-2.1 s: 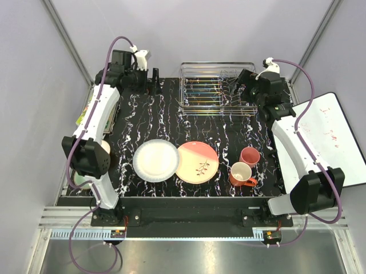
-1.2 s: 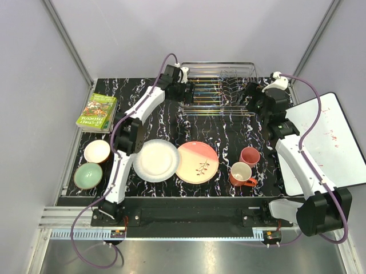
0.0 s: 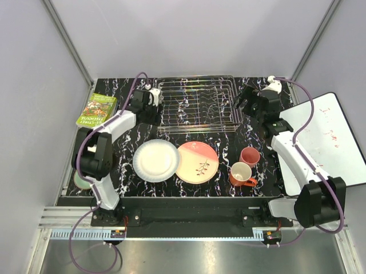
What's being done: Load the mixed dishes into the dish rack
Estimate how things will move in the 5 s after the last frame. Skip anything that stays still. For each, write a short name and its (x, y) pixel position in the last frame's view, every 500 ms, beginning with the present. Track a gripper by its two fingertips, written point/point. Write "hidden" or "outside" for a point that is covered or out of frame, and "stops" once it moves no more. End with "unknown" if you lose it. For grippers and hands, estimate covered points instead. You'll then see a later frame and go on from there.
wire dish rack: (198, 104) (183, 110) stops
orange bowl with white inside: (97, 152) (97, 152) (97, 152) hidden (97, 152) (97, 151) (98, 151) hidden (174, 75) (191, 80) (203, 86)
robot's left gripper: (149, 119)/(160, 122) (130, 122)/(143, 126) (117, 114)/(136, 120) (102, 150)/(120, 158) (101, 155)/(118, 162) (104, 154)/(113, 158) (109, 158)/(109, 158) (112, 109)/(112, 109) (182, 79)/(182, 79) (209, 79)/(209, 79) (215, 87)/(215, 87)
robot's right gripper: (235, 98)/(252, 105) (228, 108)/(244, 114) (228, 110)/(245, 116) (230, 111)/(246, 118) (231, 110)/(248, 117) (231, 109)/(248, 116) (232, 108)/(248, 115) (232, 108)/(249, 115) (238, 117)/(253, 124) (236, 120)/(251, 125) (233, 118)/(248, 122)

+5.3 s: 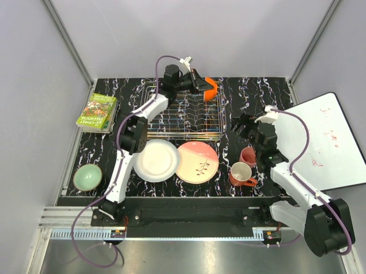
orange bowl with white inside: (209, 89) (211, 97) (212, 100) stops
pale green bowl: (88, 178) (88, 178) (88, 178) (88, 178) hidden hidden hidden (88, 176) (88, 174) hidden (207, 106)
robot's left gripper: (213, 87)/(213, 87) (212, 99)/(213, 99) (208, 98)/(213, 95) (150, 103)/(161, 107) (106, 166)/(118, 174) (96, 176)/(108, 181) (97, 178)/(108, 183) (100, 179)/(106, 182) (104, 171)/(105, 171) (164, 107)/(165, 108) (221, 108)/(222, 108)
robot's right gripper: (232, 118)/(248, 123) (232, 119)/(248, 123) (231, 118)/(248, 123) (234, 118)/(251, 124) (234, 119)/(251, 125) (234, 119)/(251, 125) (234, 119)/(251, 126) (234, 119)/(252, 126) (236, 118)/(254, 124) (239, 117)/(257, 124) (244, 117)/(262, 125)

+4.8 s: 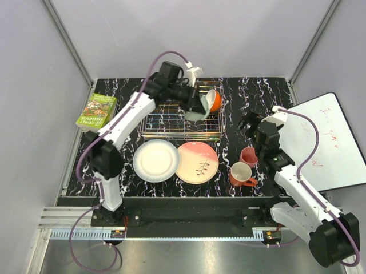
pale green bowl: (197, 108) (220, 102) (218, 113) (211, 117) (210, 121) stops
robot's left gripper: (204, 111)/(205, 111) (229, 98)/(230, 98) (222, 112)/(222, 112) (216, 115)/(216, 114) (215, 121)/(217, 120) (213, 120)/(223, 116) (181, 105)/(193, 113) (113, 145)/(127, 152) (116, 154)/(128, 162) (123, 159)/(133, 168) (129, 161)/(139, 171)
robot's right gripper: (242, 117)/(260, 124) (244, 118)/(261, 125) (244, 118)/(261, 125) (243, 118)/(261, 126) (243, 119)/(260, 126) (242, 119)/(260, 126) (228, 123)/(245, 128) (196, 141)/(211, 138) (178, 153)/(190, 146) (170, 156)/(181, 149) (170, 162)/(179, 156)

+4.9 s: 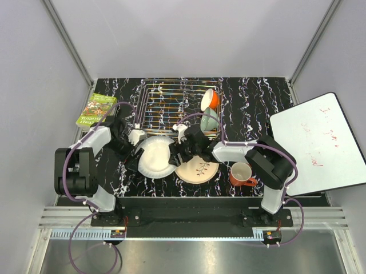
white plate: (157, 157) (158, 156) (158, 156) (156, 156) (154, 157) (152, 156) (155, 157) (162, 164) (161, 170) stops
robot's left gripper: (128, 160)/(137, 170) (130, 163)/(140, 174) (131, 163)/(140, 174) (132, 159)/(142, 171) (134, 159)/(145, 169) (129, 142)/(140, 150) (124, 128)/(135, 132) (133, 124)/(144, 127) (131, 126)/(142, 133) (142, 134)/(144, 144) (155, 145)/(153, 157)
robot's right gripper: (170, 162)/(179, 156) (171, 161)/(179, 155) (171, 160)/(178, 155) (171, 159)/(176, 155) (166, 157)/(169, 154) (168, 155)/(171, 152) (167, 148)/(168, 146) (166, 145)/(166, 145) (165, 148)/(165, 148) stops

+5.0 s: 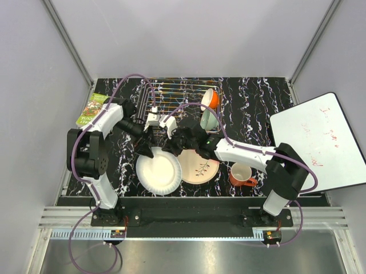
white plate: (159, 171) (159, 171) (159, 170) (157, 166) (157, 165) (157, 163) (165, 150) (176, 96) (187, 80) (190, 76) (192, 75)
robot's left gripper: (155, 144)/(154, 156) (155, 154)/(154, 159) (154, 155)/(154, 156) (153, 151)/(153, 152) (154, 148)/(154, 149) (157, 141)/(156, 154) (126, 108)/(134, 118) (128, 125)/(135, 130) (130, 128)/(136, 131) (131, 131)/(137, 133) (130, 115)/(140, 117)
robot's right gripper: (163, 148)/(163, 148) (163, 148)/(163, 148) (162, 149)/(164, 147) (166, 165)/(172, 154) (167, 162)/(168, 159) (169, 160)/(169, 160) (177, 143)/(177, 142) (191, 90)/(192, 89) (201, 74)/(202, 74) (203, 69)/(204, 68) (206, 70)/(206, 69)

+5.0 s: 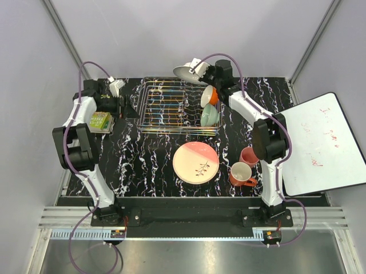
wire dish rack: (180, 106) (180, 106) (177, 115) (177, 117) (177, 119) (177, 120) stops
orange bowl with white inside: (209, 96) (209, 96) (209, 107) (209, 109) (209, 112) stops
pale green bowl: (210, 115) (210, 115) (208, 126) (208, 129) (208, 132) (208, 133) (208, 133) stops
white plate: (192, 75) (193, 79) (194, 89) (193, 92) (191, 95) (188, 98) (188, 98) (190, 99) stops
robot's left gripper: (130, 115)/(140, 117) (131, 122)/(143, 123) (132, 131)/(144, 134) (134, 138)/(145, 141) (134, 138)/(145, 141) (134, 139)/(145, 141) (135, 139)/(146, 141) (139, 143)/(149, 143) (139, 143)/(149, 143) (138, 143)/(149, 143) (139, 140)/(150, 140)
robot's right gripper: (206, 70)/(206, 69) (208, 75)/(208, 75) (210, 85)/(210, 84) (211, 89)/(211, 88) (206, 91)/(207, 91) (197, 97)/(203, 88) (195, 94)/(206, 79) (201, 100)/(216, 86) (221, 101)/(240, 100) (222, 119)/(235, 121) (221, 121)/(229, 122)

